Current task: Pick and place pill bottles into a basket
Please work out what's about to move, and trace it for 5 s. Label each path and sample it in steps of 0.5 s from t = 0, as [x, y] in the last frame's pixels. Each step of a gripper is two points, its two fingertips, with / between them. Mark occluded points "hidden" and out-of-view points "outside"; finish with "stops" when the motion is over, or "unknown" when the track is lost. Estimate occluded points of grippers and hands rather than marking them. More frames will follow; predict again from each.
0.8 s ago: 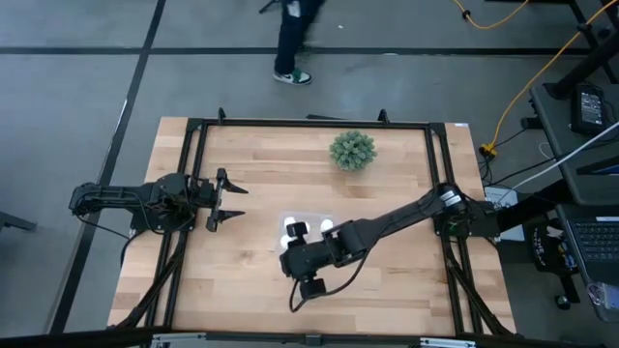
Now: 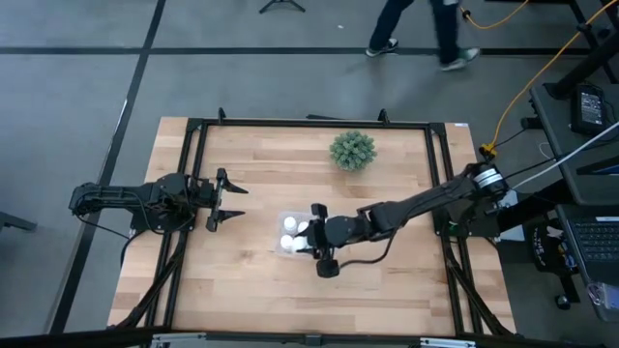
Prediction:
white pill bottle: [303, 244] [306, 246] [310, 247] [313, 249] [314, 251] [315, 253] stops
robot's right gripper: [297, 251]/[296, 240] [300, 247]/[300, 237] [299, 244]/[299, 233] [294, 252]/[294, 242] [299, 254]/[299, 244] [299, 257]/[299, 246] [297, 260]/[297, 248] [290, 260]/[290, 247] [282, 271]/[279, 256] [308, 234]/[304, 220] [353, 172]/[352, 159]

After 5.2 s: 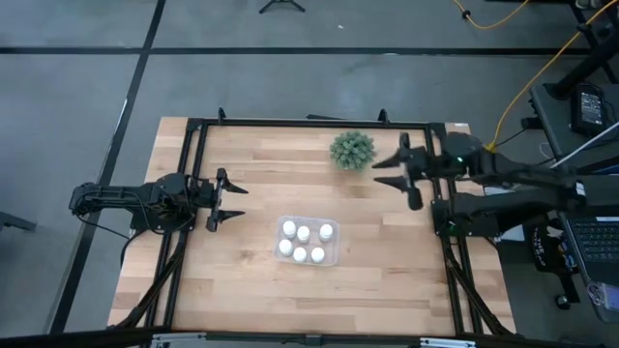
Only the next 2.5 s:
robot's right gripper: [372, 179]/[370, 167] [400, 197]/[397, 186] [393, 205]/[391, 196] [390, 206]/[389, 200] stops

